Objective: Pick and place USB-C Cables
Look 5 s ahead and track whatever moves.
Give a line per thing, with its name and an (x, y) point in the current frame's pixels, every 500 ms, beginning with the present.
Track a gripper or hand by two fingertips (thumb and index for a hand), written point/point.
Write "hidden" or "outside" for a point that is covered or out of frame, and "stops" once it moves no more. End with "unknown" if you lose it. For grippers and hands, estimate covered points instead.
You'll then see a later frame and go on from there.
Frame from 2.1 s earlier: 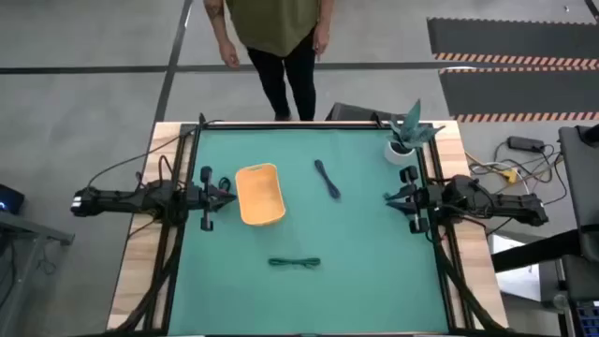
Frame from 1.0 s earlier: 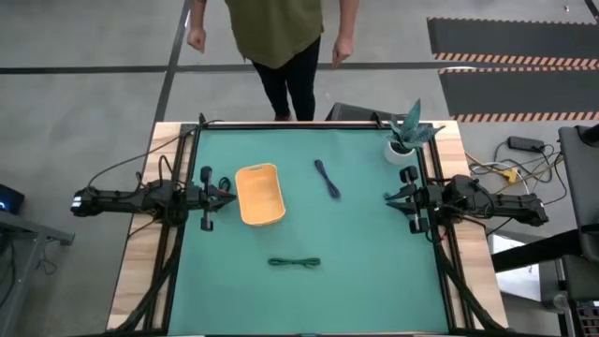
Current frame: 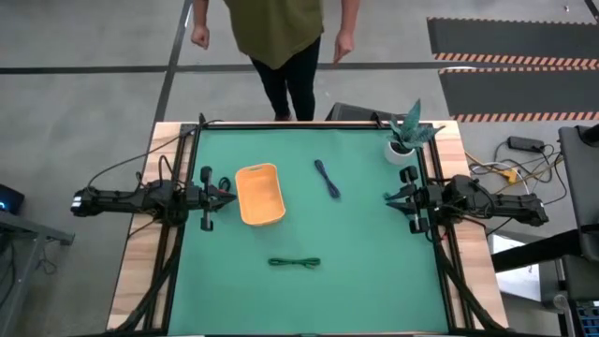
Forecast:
hand on the left: (207, 49)/(202, 46) (221, 57)/(217, 56) (223, 60)/(218, 58) (226, 62)/(221, 61) (229, 62)/(224, 62) (229, 64)/(224, 64) (229, 64)/(224, 64) (225, 61)/(219, 61) (222, 59)/(217, 59) (225, 58)/(219, 58) (228, 54)/(222, 55)
hand on the right: (335, 57)/(335, 64) (328, 62)/(330, 69) (324, 66)/(324, 76) (323, 66)/(323, 75) (322, 66)/(323, 75) (315, 67)/(317, 77) (311, 67)/(314, 76) (304, 68)/(308, 78) (302, 66)/(306, 75) (303, 62)/(307, 73) (305, 56)/(310, 69)
robot's left gripper: (238, 199)/(238, 199) (238, 199)/(238, 199) (238, 199)/(238, 199) (234, 193)/(234, 193) (225, 186)/(225, 186) (226, 177)/(226, 177) (239, 171)/(239, 171) (251, 170)/(251, 170) (261, 175)/(261, 175) (230, 193)/(230, 193) (223, 198)/(223, 198)
robot's right gripper: (383, 206)/(382, 203) (383, 206)/(382, 203) (383, 206)/(382, 203) (383, 206)/(382, 203) (391, 192)/(391, 189) (394, 187)/(394, 184) (376, 183)/(376, 180) (374, 180)/(374, 177) stops

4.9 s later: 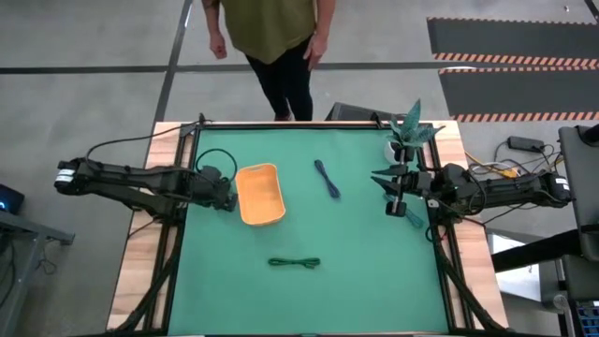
hand on the left: (226, 57)/(220, 58) (236, 42)/(231, 45) (246, 26)/(242, 32) (254, 14)/(251, 22) outside outside outside outside outside (222, 22)/(215, 34) (197, 2)/(190, 7)
hand on the right: (304, 58)/(309, 70) (307, 46)/(313, 65) (309, 34)/(316, 60) (309, 25)/(318, 55) (302, 30)/(313, 57) (295, 35)/(307, 58) (293, 36)/(305, 59) (295, 37)/(307, 60) (294, 39)/(305, 62) (289, 30)/(298, 49) (284, 15)/(289, 28)
robot's left gripper: (224, 197)/(224, 197) (222, 198)/(222, 198) (215, 201)/(221, 203) (212, 200)/(221, 204) (211, 199)/(221, 203) (212, 200)/(221, 204) (216, 202)/(225, 205) (216, 202)/(225, 206) (215, 202)/(223, 205) (218, 203)/(220, 204) (218, 196)/(218, 197)

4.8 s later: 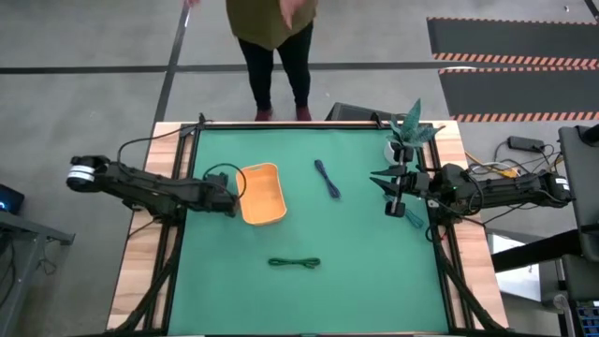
black bundled cable with red tie: (221, 189) (235, 181) (249, 173) (259, 171) (263, 179) (264, 176) (265, 177) (264, 177) (261, 179) (258, 181) (256, 183)
hand on the left: (197, 2)/(190, 7) outside outside outside outside outside outside outside (232, 27)/(227, 37) (232, 44)/(228, 55) (225, 51)/(221, 60)
hand on the right: (284, 15)/(289, 28) outside outside outside outside outside outside outside (279, 35)/(288, 51) (288, 46)/(298, 62) (288, 48)/(297, 64)
robot's left gripper: (218, 200)/(219, 200) (218, 188)/(219, 188) (235, 177)/(236, 178) (256, 185)/(256, 185) (250, 195)/(251, 196) (251, 185)/(252, 186) (251, 186)/(252, 187) (251, 187)/(252, 188) (251, 189)/(252, 189) (252, 193)/(253, 194) (254, 197)/(255, 197)

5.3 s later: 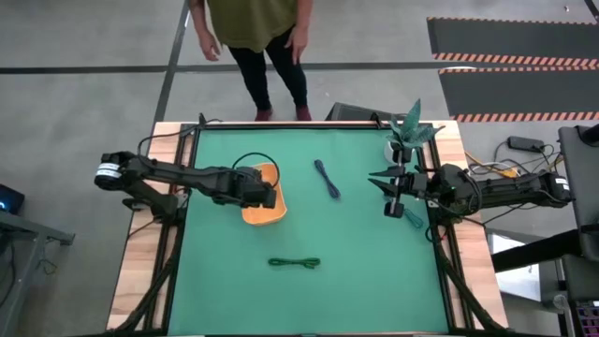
hand on the left: (219, 53)/(216, 60) (214, 57)/(212, 63) (216, 55)/(214, 62) (226, 69)/(222, 75) (261, 43)/(255, 48) (277, 22)/(272, 26) outside outside outside outside outside
hand on the right: (285, 47)/(294, 64) (279, 41)/(289, 64) (273, 36)/(285, 60) (284, 15)/(295, 35) outside outside (328, 11)/(332, 13) outside outside outside outside

